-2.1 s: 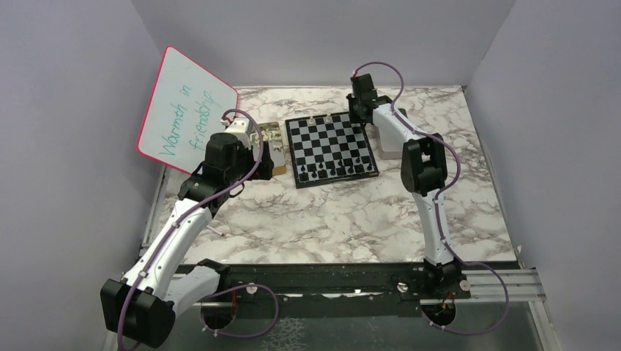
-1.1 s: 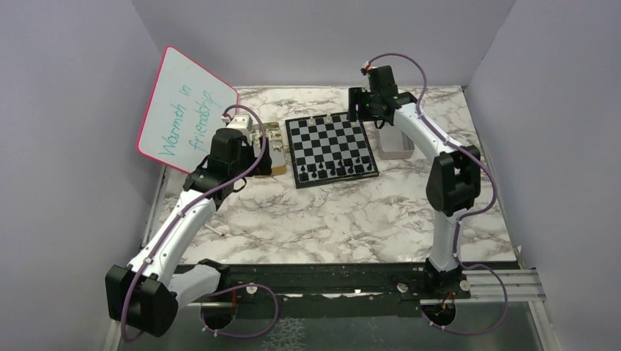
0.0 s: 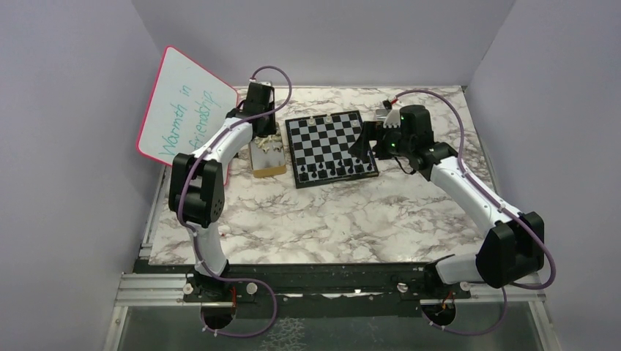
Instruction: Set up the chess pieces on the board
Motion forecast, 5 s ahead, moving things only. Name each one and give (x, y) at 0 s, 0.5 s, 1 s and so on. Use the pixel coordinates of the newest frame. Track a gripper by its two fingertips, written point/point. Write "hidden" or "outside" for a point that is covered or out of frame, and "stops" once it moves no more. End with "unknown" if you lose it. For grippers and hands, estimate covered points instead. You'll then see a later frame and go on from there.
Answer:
white pawn: (263, 146) (263, 146) (263, 146) (263, 146) hidden hidden hidden hidden hidden (296, 131) (296, 131)
robot's left gripper: (263, 130)/(271, 130) (260, 140)/(268, 140) (260, 144)/(264, 144) (262, 143)/(264, 143) (263, 141)/(264, 141) (269, 120)/(270, 120) (297, 112)/(298, 112) (299, 125)/(300, 125) (300, 127)/(300, 127) (297, 127)/(298, 128) (293, 128)/(298, 129)

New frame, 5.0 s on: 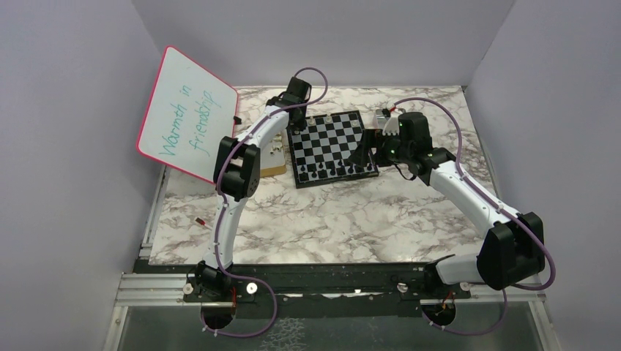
robot's left gripper: (293, 128)/(298, 129) (293, 129)/(297, 130) (292, 129)/(298, 130) (286, 117)/(292, 118) (267, 132)/(271, 132) (270, 130)/(273, 130) (270, 132)/(273, 132) (270, 133)/(274, 133) (272, 135)/(274, 135) (272, 135)/(273, 135) (272, 127)/(273, 127)

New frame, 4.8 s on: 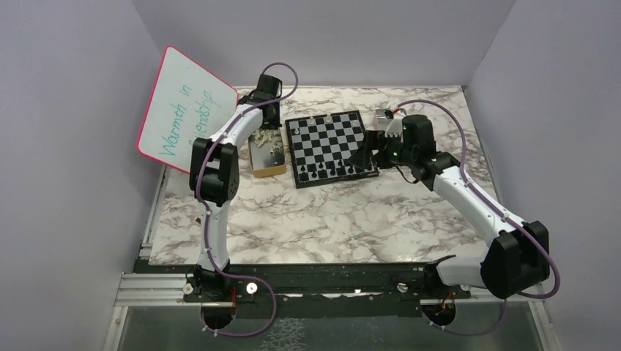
robot's left gripper: (271, 128)/(272, 128) (287, 118)/(288, 118) (307, 121)/(308, 121) (306, 125)/(307, 125) (304, 126)/(306, 126) (304, 128)/(305, 129) (303, 129)/(306, 129) (303, 128)/(305, 129) (303, 127)/(308, 128) (297, 106)/(303, 107) (267, 124)/(271, 124)

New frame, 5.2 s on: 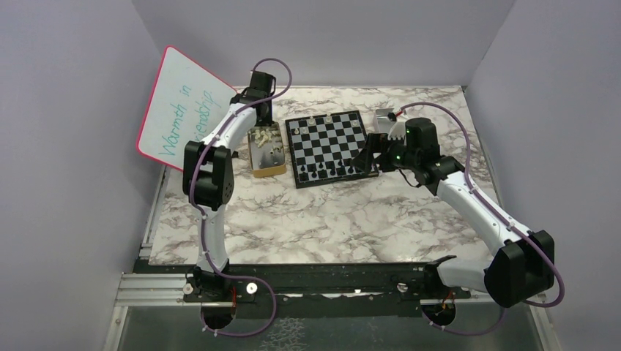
robot's left gripper: (261, 124)/(265, 124) (255, 126)/(261, 126) (252, 132)/(258, 132) (253, 136)/(258, 136) (255, 139)/(257, 139) (256, 138)/(258, 138) (256, 133)/(258, 133) (262, 124)/(264, 124) (280, 100)/(282, 99) (297, 107)/(299, 107) (293, 113)/(296, 113)

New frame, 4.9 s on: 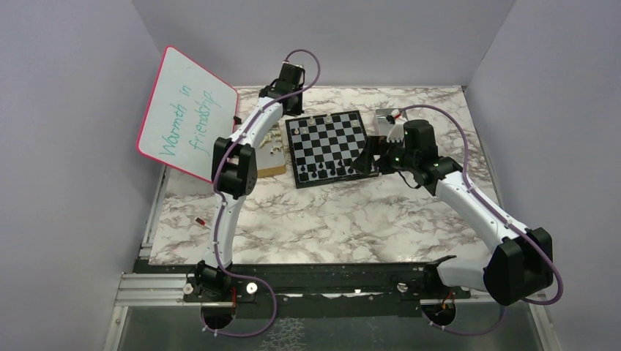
robot's left gripper: (294, 112)/(296, 112) (293, 118)/(295, 118) (292, 119)/(295, 119) (291, 120)/(295, 121) (290, 118)/(296, 118) (283, 108)/(288, 108) (266, 129)/(269, 129) (262, 138)/(267, 138) (266, 145)/(272, 144) (268, 151)/(274, 151) (269, 150)/(274, 150)

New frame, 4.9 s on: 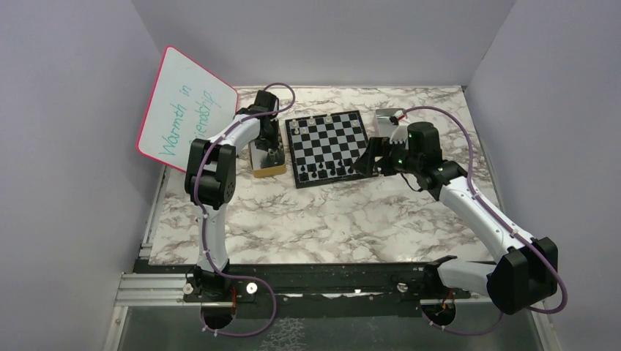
white chess piece: (272, 149) (272, 149) (272, 150) (270, 147) hidden (312, 152) (327, 156) stops
robot's left gripper: (268, 150)/(274, 150) (269, 150)/(274, 150) (269, 151)/(273, 151) (269, 148)/(271, 148) (276, 137)/(278, 137) (310, 149)/(312, 150) (326, 155)/(327, 156) stops
robot's right gripper: (354, 165)/(375, 163) (354, 165)/(375, 163) (354, 166)/(375, 164) (354, 166)/(375, 165) (345, 163)/(363, 164) (333, 144)/(338, 145) (330, 148)/(333, 150) (329, 152)/(332, 155) stops

